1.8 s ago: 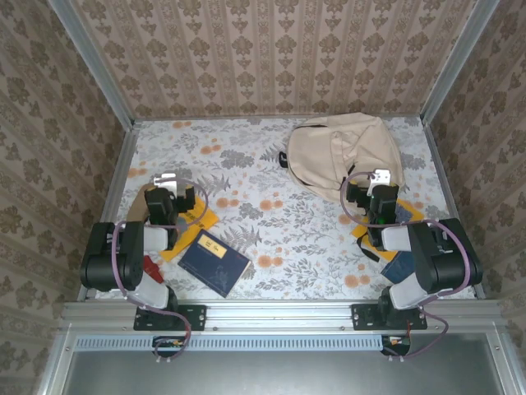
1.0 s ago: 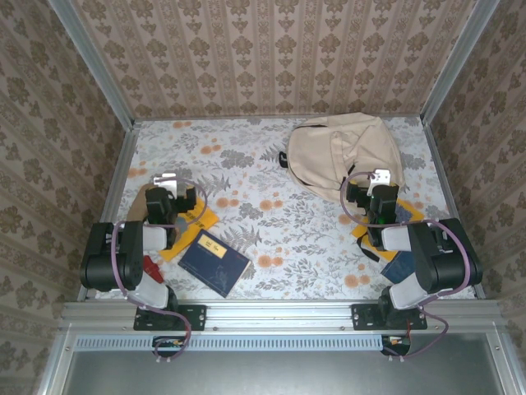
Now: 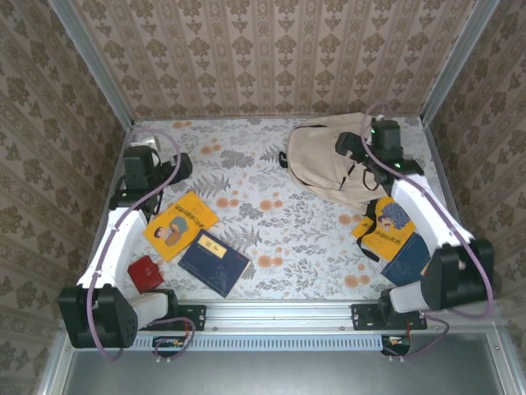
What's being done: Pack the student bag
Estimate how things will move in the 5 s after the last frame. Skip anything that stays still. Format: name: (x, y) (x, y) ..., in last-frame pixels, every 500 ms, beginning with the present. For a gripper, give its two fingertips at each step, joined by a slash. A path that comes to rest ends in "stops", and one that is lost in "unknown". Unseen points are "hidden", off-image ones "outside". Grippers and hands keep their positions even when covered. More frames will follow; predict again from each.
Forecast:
beige backpack: (345, 160) (345, 160) (336, 166) (307, 187) (301, 192) (293, 189) (280, 185) (277, 186) stops
robot's left gripper: (155, 168)/(183, 159) (178, 182)/(205, 174) (185, 187)/(213, 180) (201, 185)/(226, 180) (264, 184)/(271, 184) (261, 200)/(266, 200) (239, 194)/(249, 193) (267, 183)/(273, 182) (287, 180)/(291, 179) stops
robot's right gripper: (343, 141)/(370, 151) (287, 148)/(305, 154) (272, 175)/(290, 177) (281, 221)/(302, 220) (324, 196)/(343, 204) (317, 197)/(337, 206) (307, 180)/(326, 186) (305, 191)/(317, 188) (303, 199)/(312, 196) (304, 197)/(310, 195) (306, 196)/(307, 196)

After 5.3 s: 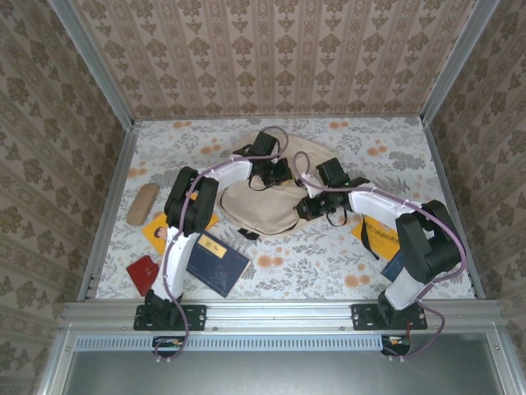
beige backpack: (275, 183) (276, 178) (275, 177) (275, 177) (275, 177) (275, 177) (275, 177) (276, 177) (278, 178) (283, 183) (286, 184)
robot's left gripper: (289, 180)/(289, 180) (290, 178)/(291, 178) (276, 176)/(286, 172) (271, 225)/(285, 221) (285, 228)/(297, 222) (291, 226)/(294, 224) (285, 223)/(285, 223) (258, 229)/(258, 229) (260, 221)/(260, 221) (289, 227)/(289, 227) (291, 228)/(291, 228)
robot's right gripper: (297, 213)/(297, 213) (284, 222)/(287, 221) (307, 195)/(323, 199) (314, 202)/(330, 212) (312, 199)/(326, 210) (311, 206)/(324, 216) (315, 212)/(315, 212) (319, 208)/(320, 208) (318, 195)/(332, 203) (302, 213)/(315, 228) (301, 212)/(309, 225)

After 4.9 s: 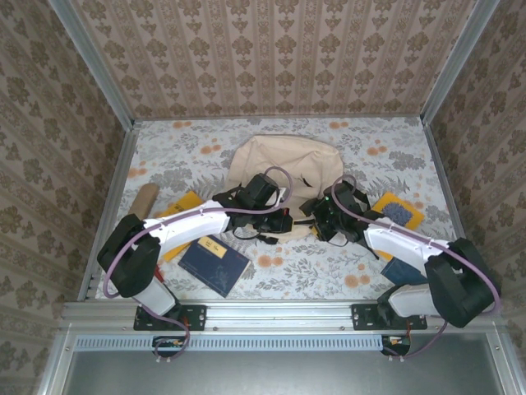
beige backpack: (285, 184) (289, 184) (293, 185) (296, 186) stops
robot's left gripper: (291, 227)/(291, 227) (277, 225)/(277, 225) (254, 213)/(254, 213) (275, 223)/(275, 223) (276, 227)/(276, 227) (252, 215)/(252, 215) (254, 208)/(254, 208) stops
robot's right gripper: (302, 211)/(311, 227) (309, 213)/(311, 215) (320, 200)/(329, 209) (304, 209)/(317, 228) (309, 213)/(314, 223) (314, 220)/(315, 222) (311, 214)/(329, 224) (288, 210)/(305, 203) (277, 209)/(289, 200) (279, 208)/(285, 204) (281, 207)/(282, 206)

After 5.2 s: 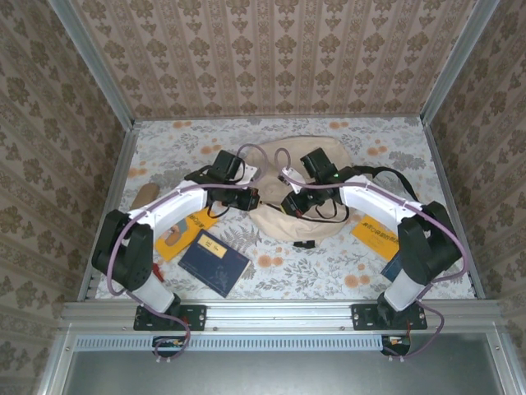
beige backpack: (298, 187) (301, 187) (302, 187) (299, 187) (296, 188) (296, 188) (292, 184) (283, 176) stops
navy book with yellow label: (215, 263) (215, 263) (215, 263) (215, 263) (215, 263) (215, 263) (215, 263) (215, 263) (226, 258) (240, 252) (240, 252)
robot's left gripper: (256, 202)/(256, 202) (263, 200)/(263, 200) (261, 197)/(261, 197) (246, 188)/(250, 188) (204, 178)/(221, 175) (188, 195)/(214, 188) (185, 215)/(211, 207) (196, 241)/(216, 232) (214, 249)/(233, 242) (235, 238)/(254, 234) (206, 245)/(223, 236)
robot's right gripper: (283, 208)/(283, 208) (289, 217)/(289, 217) (293, 213)/(293, 213) (288, 210)/(289, 210) (266, 198)/(281, 193) (305, 174)/(327, 181) (298, 167)/(318, 175) (292, 155)/(312, 163) (300, 179)/(321, 186) (300, 194)/(321, 199) (261, 241)/(277, 236)

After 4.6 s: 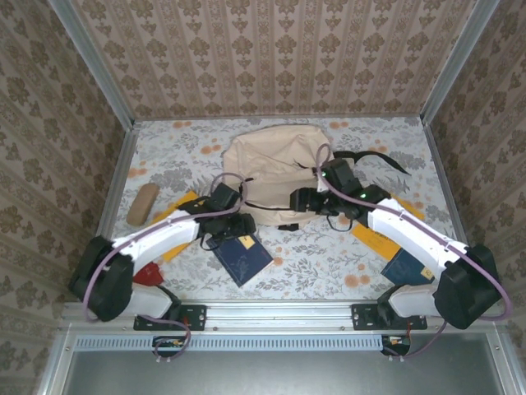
navy book with yellow label: (240, 252) (240, 252) (240, 251) (242, 247) (243, 243) (242, 208) (249, 174) (255, 151) (262, 149) (272, 151) (322, 164)
robot's left gripper: (230, 234)/(250, 229) (206, 254)/(222, 245) (215, 259)/(228, 250) (223, 253)/(233, 245) (232, 244)/(234, 243) (218, 222)/(219, 221) (239, 176)/(240, 175) (247, 155)/(248, 154) (250, 153)/(251, 151) (250, 170)/(255, 157) (254, 183)/(268, 177)
robot's right gripper: (292, 202)/(312, 204) (255, 242)/(272, 238) (259, 247)/(269, 244) (259, 245)/(267, 243) (256, 245)/(265, 243) (248, 230)/(270, 229) (267, 183)/(282, 194) (272, 163)/(276, 179) (281, 158)/(280, 166) (290, 163)/(290, 165) (330, 175)/(332, 177)

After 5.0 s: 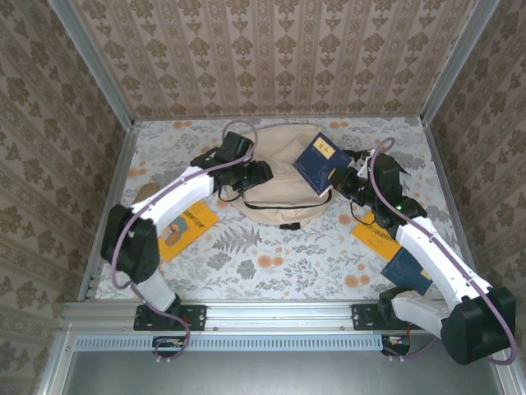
beige backpack: (281, 174) (276, 182) (273, 188) stops
navy book with yellow label: (322, 164) (307, 200) (313, 203) (341, 197) (356, 201) (356, 204) (354, 206) (353, 208) (353, 208) (353, 208) (340, 205)
robot's left gripper: (254, 183)/(268, 177) (254, 213)/(262, 212) (249, 226)/(260, 225) (278, 218)/(291, 222) (292, 224)/(303, 231) (292, 226)/(298, 230) (287, 220)/(300, 229) (285, 225)/(299, 234) (288, 227)/(290, 229) (285, 208)/(286, 209) (284, 172)/(284, 172)
robot's right gripper: (330, 175)/(332, 176) (320, 209)/(321, 210) (319, 220)/(321, 221) (354, 203)/(356, 204) (365, 208)/(367, 210) (363, 213)/(365, 214) (362, 213)/(364, 214) (360, 216)/(362, 217) (360, 215)/(362, 217) (361, 216)/(363, 217) (360, 210)/(362, 211)

